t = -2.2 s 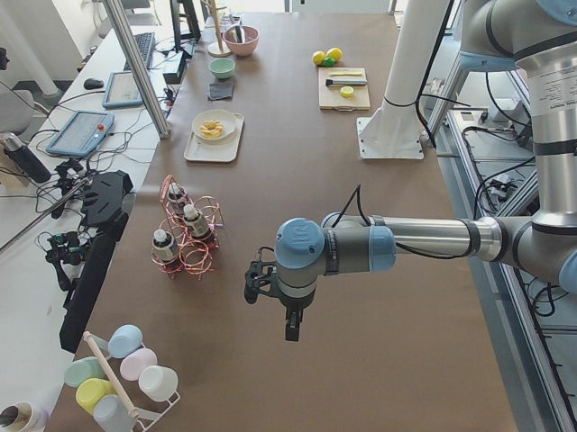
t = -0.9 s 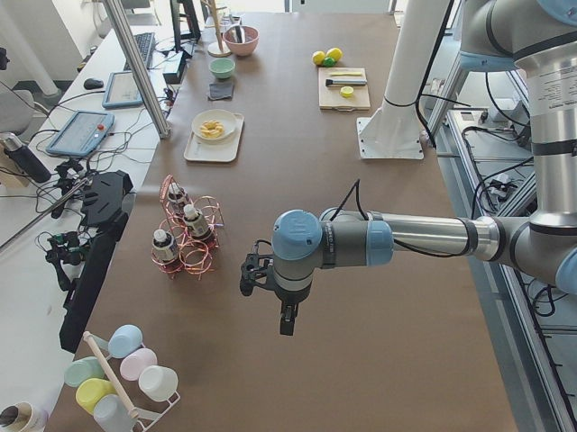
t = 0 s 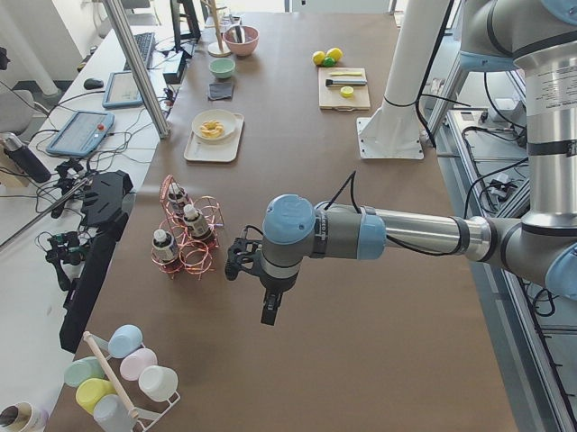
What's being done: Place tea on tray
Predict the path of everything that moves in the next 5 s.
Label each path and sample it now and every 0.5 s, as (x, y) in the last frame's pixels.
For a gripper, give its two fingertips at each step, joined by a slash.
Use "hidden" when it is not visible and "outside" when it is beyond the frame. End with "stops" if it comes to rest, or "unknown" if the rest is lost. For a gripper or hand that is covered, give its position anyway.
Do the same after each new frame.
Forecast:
left gripper: (267, 324)/(270, 311) (257, 328)/(259, 315) (253, 322)/(256, 309) (248, 315)/(252, 302) (237, 295)/(242, 283) (228, 274)/(233, 262) (220, 251)/(224, 240) (211, 229)/(214, 218) (202, 222)/(206, 211) (196, 220)/(199, 209) (191, 220)/(194, 208)

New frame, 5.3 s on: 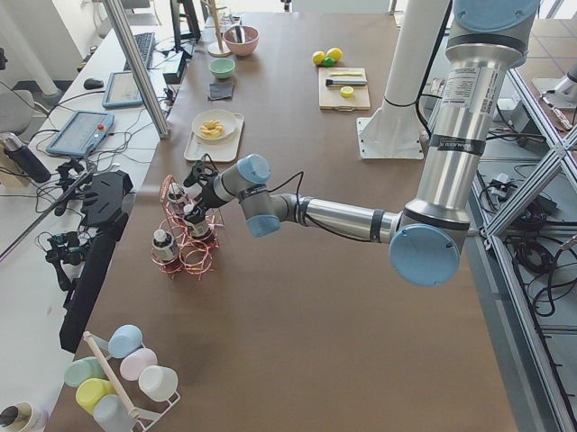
tea bottle with white cap: (198, 226) (198, 226) (198, 226) (198, 226) (198, 226) (198, 224) (196, 221) (194, 218) (198, 197) (204, 167) (228, 150)
left gripper: (188, 220)/(192, 208) (188, 220)/(192, 208) (188, 220)/(192, 208) (188, 219)/(191, 209) (188, 217)/(191, 209) (186, 214)/(189, 207) (184, 209)/(186, 203) (181, 204)/(184, 198) (185, 181)/(188, 175) (193, 148)/(196, 142) (218, 131)/(221, 125)

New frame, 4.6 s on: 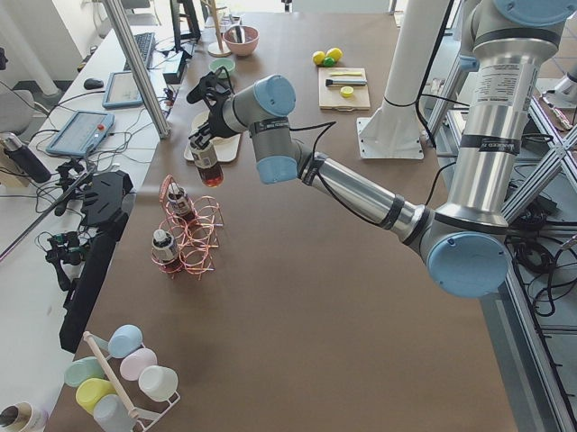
tea bottle with white cap: (206, 161) (233, 147) (260, 133) (284, 121) (286, 121) stops
left gripper: (195, 142)/(197, 136) (223, 128)/(226, 122) (252, 114)/(254, 108) (278, 101)/(280, 96) (279, 102)/(281, 98) (281, 103)/(283, 99) (280, 102)/(282, 96) (278, 99)/(280, 93) (262, 126)/(265, 119) (240, 170)/(242, 160) (233, 232)/(238, 223)

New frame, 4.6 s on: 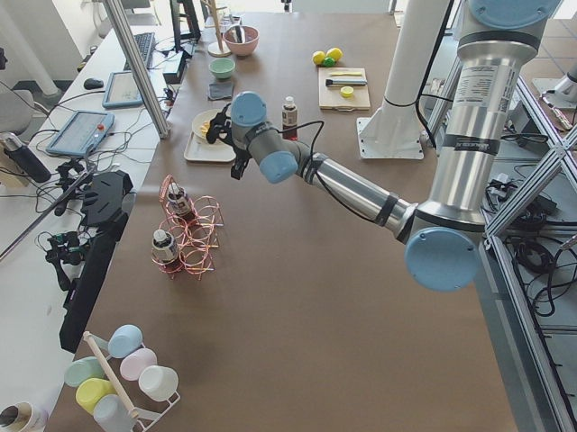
left gripper: (235, 178)/(238, 168) (233, 245)/(238, 236) (230, 311)/(237, 303) (249, 329)/(257, 325) (261, 328)/(266, 319) stops
right gripper: outside outside outside outside outside outside outside (257, 40)/(269, 43) (266, 53)/(278, 59) (279, 75)/(292, 82) (288, 91)/(301, 100)

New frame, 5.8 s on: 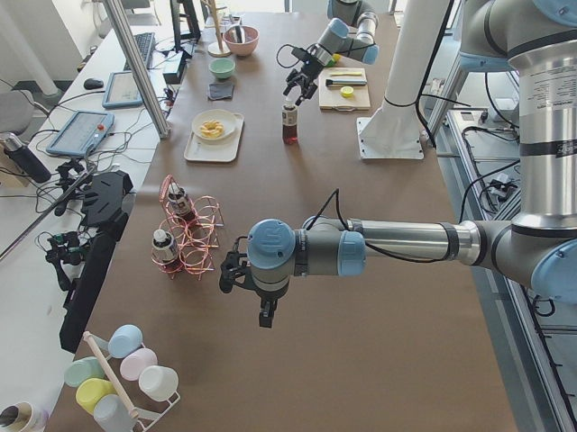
tea bottle with white cap: (289, 121) (289, 121) (285, 119) (279, 115) (263, 117) (239, 122) (215, 127) (209, 130) stops
right gripper: (285, 95)/(297, 105) (284, 97)/(294, 106) (280, 95)/(288, 102) (274, 91)/(281, 96) (257, 93)/(262, 97) (232, 98)/(237, 103) (206, 104)/(211, 109) (199, 108)/(203, 113) (199, 111)/(203, 115) (202, 108)/(206, 113) (212, 95)/(216, 100)

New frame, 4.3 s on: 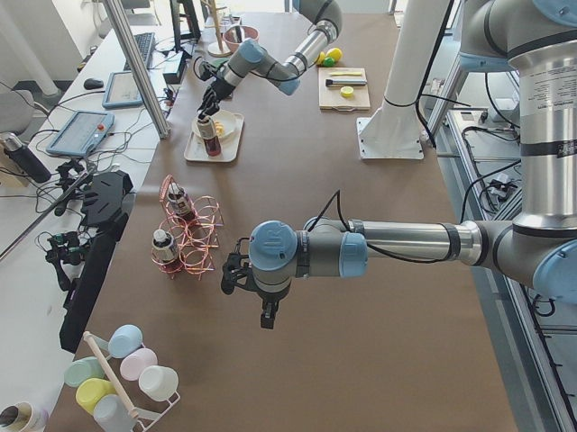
left gripper: (267, 328)/(269, 317) (266, 326)/(268, 316) (266, 325)/(268, 314) (265, 324)/(268, 313) (265, 324)/(268, 313) (272, 329)/(274, 317) (280, 334)/(281, 323) (285, 340)/(287, 328) (289, 344)/(291, 332) (292, 347)/(293, 335) (294, 350)/(295, 338)
right gripper: (199, 112)/(203, 117) (209, 99)/(213, 104) (219, 86)/(222, 91) (229, 71)/(233, 77) (248, 43)/(250, 48) (267, 15)/(268, 18) outside outside outside outside outside

